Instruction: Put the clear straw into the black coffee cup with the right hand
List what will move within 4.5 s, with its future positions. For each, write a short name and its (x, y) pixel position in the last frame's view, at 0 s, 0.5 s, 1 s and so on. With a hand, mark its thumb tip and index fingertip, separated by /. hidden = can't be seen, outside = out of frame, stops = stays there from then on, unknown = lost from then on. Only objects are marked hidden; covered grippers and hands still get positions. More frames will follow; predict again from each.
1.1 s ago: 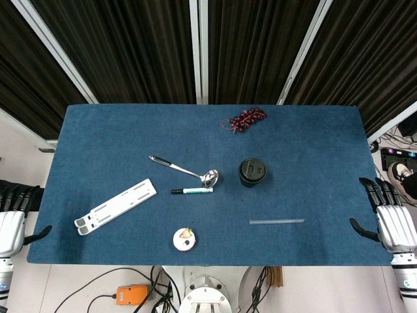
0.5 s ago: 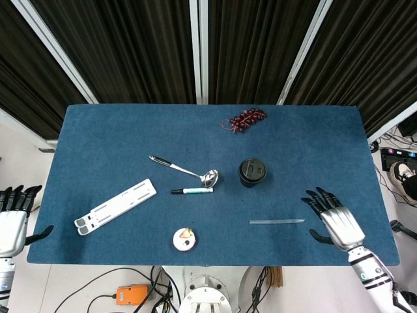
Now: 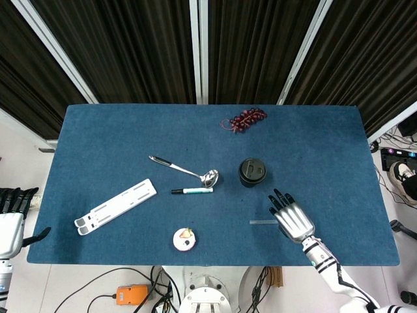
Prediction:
clear straw: (277, 222) (277, 222) (276, 220) (274, 213) (263, 172) (255, 159) (254, 160) (255, 162) (258, 167) (260, 171)
right robot hand: (279, 225)/(270, 209) (274, 222)/(264, 211) (272, 222)/(264, 212) (267, 216)/(265, 205) (261, 176)/(261, 167) (255, 166)/(253, 154) (255, 167)/(253, 156) (255, 167)/(254, 157) (260, 168)/(259, 153) (304, 174)/(304, 145)

